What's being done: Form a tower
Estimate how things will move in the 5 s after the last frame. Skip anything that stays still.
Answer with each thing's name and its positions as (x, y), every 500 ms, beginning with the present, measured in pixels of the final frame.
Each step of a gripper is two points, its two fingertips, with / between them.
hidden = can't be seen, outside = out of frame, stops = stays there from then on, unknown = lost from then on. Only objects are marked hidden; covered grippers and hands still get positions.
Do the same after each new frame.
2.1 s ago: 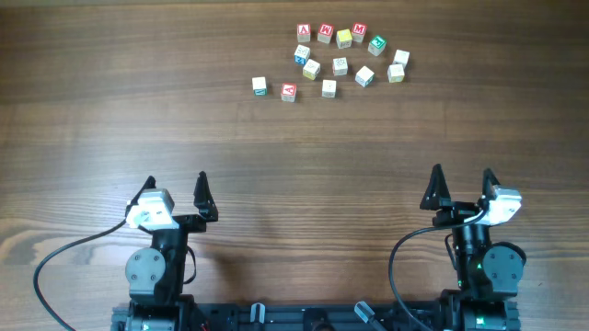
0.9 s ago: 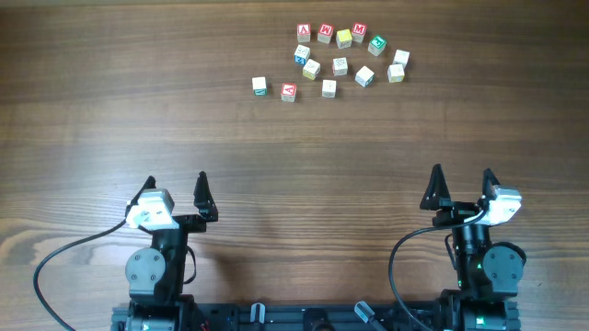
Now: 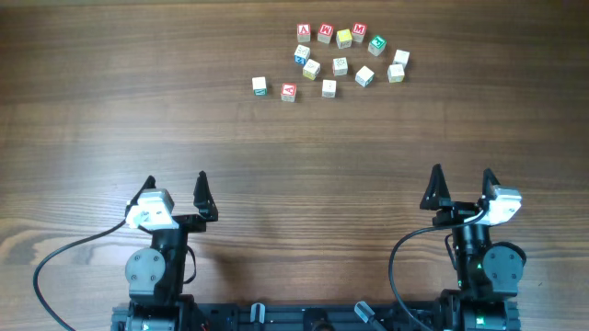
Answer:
left gripper: (151, 176)/(202, 171) (146, 172)/(200, 167) (166, 142)/(217, 148) (208, 101)/(244, 105) (217, 95)/(259, 103) (245, 40)/(257, 73) (263, 55)/(272, 82) (265, 73)/(268, 94) (290, 97)/(299, 110) (315, 122)/(329, 127) (325, 137)/(344, 137)

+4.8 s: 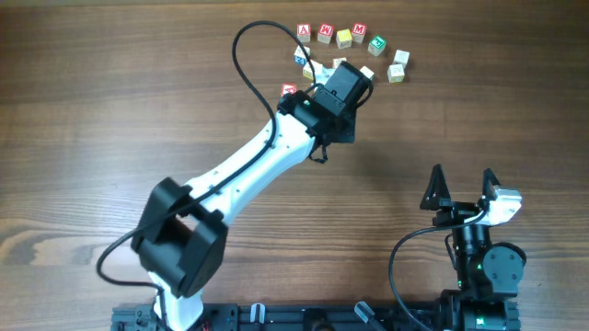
left gripper: (329, 137)/(348, 137) (319, 137)/(337, 138) (308, 137)/(326, 139) (302, 138)/(327, 140) (301, 141)/(333, 144) (295, 150)/(328, 153) (253, 157)/(286, 160) (163, 169)/(191, 175) (147, 188)/(173, 186) (132, 207)/(156, 197) (122, 218)/(145, 204)
right gripper: (437, 165)/(488, 168) (437, 165)/(488, 168) (437, 165)/(488, 168) (437, 165)/(488, 168) (437, 165)/(488, 168) (437, 165)/(488, 168) (437, 165)/(488, 168) (437, 165)/(488, 168) (437, 165)/(487, 168) (437, 165)/(487, 168) (429, 165)/(470, 167)

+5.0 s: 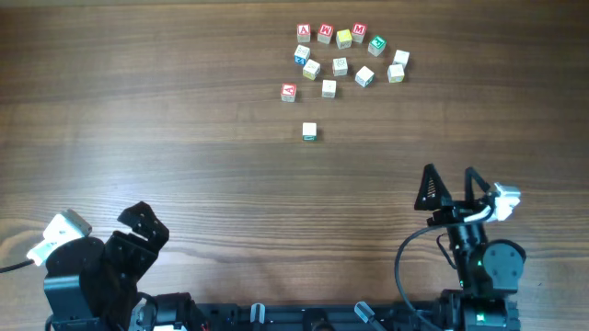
right gripper: (429, 165)/(470, 167) (416, 138)/(413, 108) (423, 104)/(420, 78) (356, 60)/(391, 60) (350, 90)/(384, 77) (356, 84)/(379, 75) (359, 81)/(379, 75) (354, 85)/(387, 78) (357, 63)/(374, 105) (359, 70)/(367, 86) (364, 70)/(381, 77)

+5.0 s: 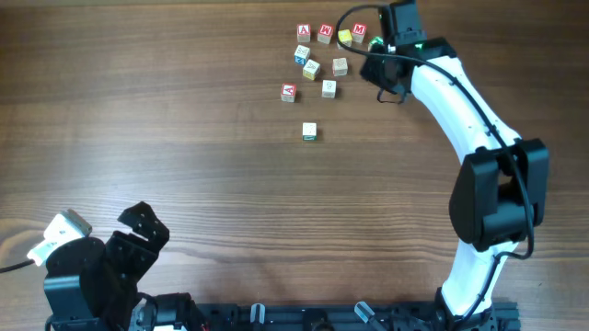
right gripper: (364, 70)/(381, 77) (316, 110)/(333, 112) (301, 123)/(319, 123) (298, 125)/(317, 125) (299, 125)/(317, 125) (299, 125)/(318, 125) (296, 124)/(329, 124) (324, 130)/(362, 130) (334, 123)/(357, 123) (302, 119)/(320, 118) (298, 125)/(316, 123)

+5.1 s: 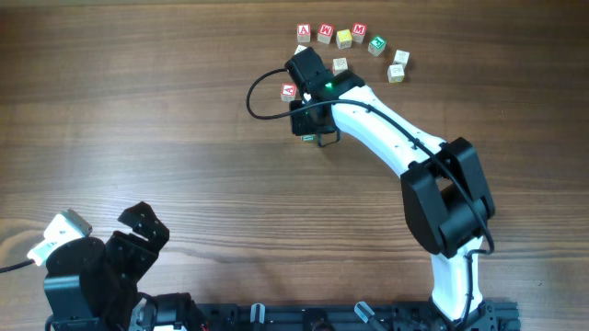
plain white letter block: hidden hidden (329, 88) hidden hidden hidden hidden (308, 123) hidden hidden hidden
right gripper: (297, 126)/(316, 124) (285, 125)/(329, 123) (298, 61)/(344, 61) (306, 88)/(345, 88) (314, 92)/(334, 92) (304, 114)/(323, 113) (297, 123)/(316, 121) (287, 124)/(326, 120) (287, 129)/(330, 126) (293, 129)/(324, 127) (299, 128)/(319, 127)

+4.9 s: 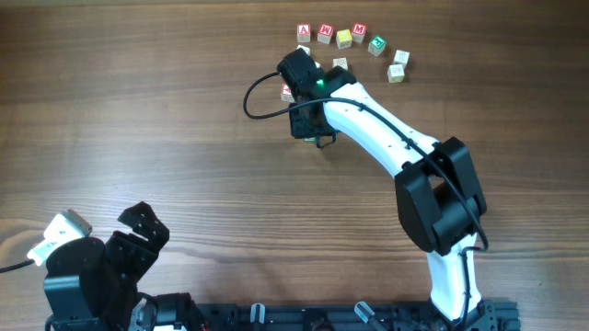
right gripper: (299, 128)/(318, 127) (298, 127)/(319, 126) (282, 120)/(325, 115) (316, 104)/(303, 141) (321, 100)/(318, 139) (318, 105)/(317, 138) (316, 109)/(316, 136) (315, 112)/(315, 133) stops

